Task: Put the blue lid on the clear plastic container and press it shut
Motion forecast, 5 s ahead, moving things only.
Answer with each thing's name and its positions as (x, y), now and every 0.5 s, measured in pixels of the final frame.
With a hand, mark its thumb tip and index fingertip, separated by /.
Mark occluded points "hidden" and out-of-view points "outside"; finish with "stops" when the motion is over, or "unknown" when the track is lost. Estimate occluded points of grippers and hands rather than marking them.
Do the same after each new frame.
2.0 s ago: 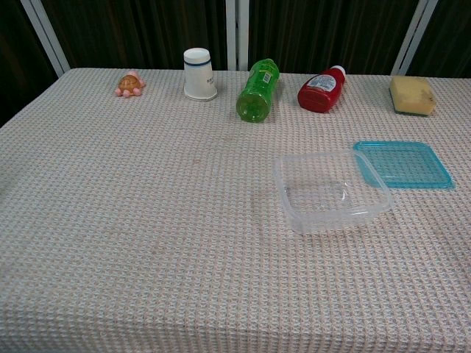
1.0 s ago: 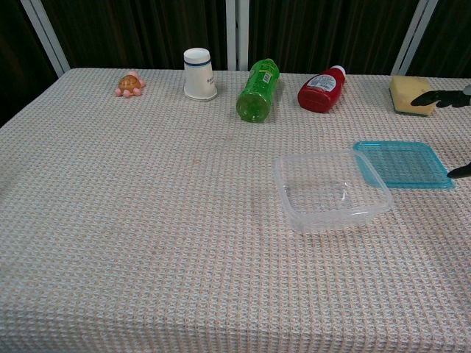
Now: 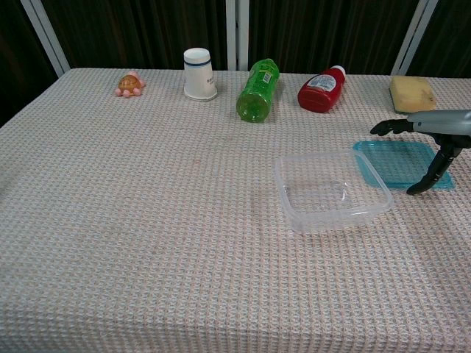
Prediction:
blue plastic lid: (403, 165) (404, 157) (406, 125) (363, 140) (322, 169) (324, 177) (325, 180) (327, 183) (331, 183) stops
five-fingered robot hand: (407, 192)/(371, 132) (404, 182)/(374, 129) (414, 158)/(370, 92) (381, 178)/(317, 108) (334, 205)/(278, 139) (330, 215)/(281, 148) (328, 216)/(284, 151) (331, 220)/(286, 154) (335, 219)/(290, 150) (337, 220)/(291, 144) (341, 220)/(293, 142)

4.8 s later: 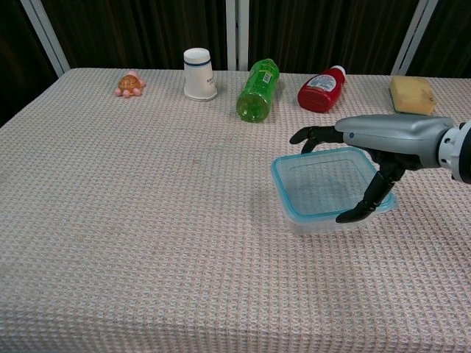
five-fingered robot hand: (336, 220)/(290, 142) (348, 221)/(298, 143) (348, 189)/(310, 128) (325, 129)/(333, 121) (323, 163)/(329, 156) (312, 169)/(319, 162) (310, 170)/(317, 164) (324, 139)/(331, 133) (318, 139)/(325, 133) (310, 147)/(315, 141) (318, 131)/(324, 126)

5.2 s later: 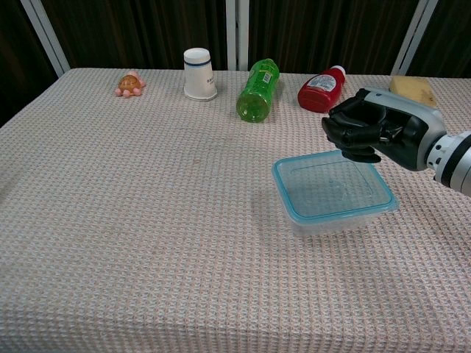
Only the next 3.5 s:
five-fingered robot hand: (322, 120)/(330, 115) (327, 99)/(327, 116) (319, 115)/(320, 131) (309, 108)/(311, 121) (256, 126)/(263, 127) (243, 149)/(249, 148) (294, 125)/(301, 122) (352, 97)/(358, 93)

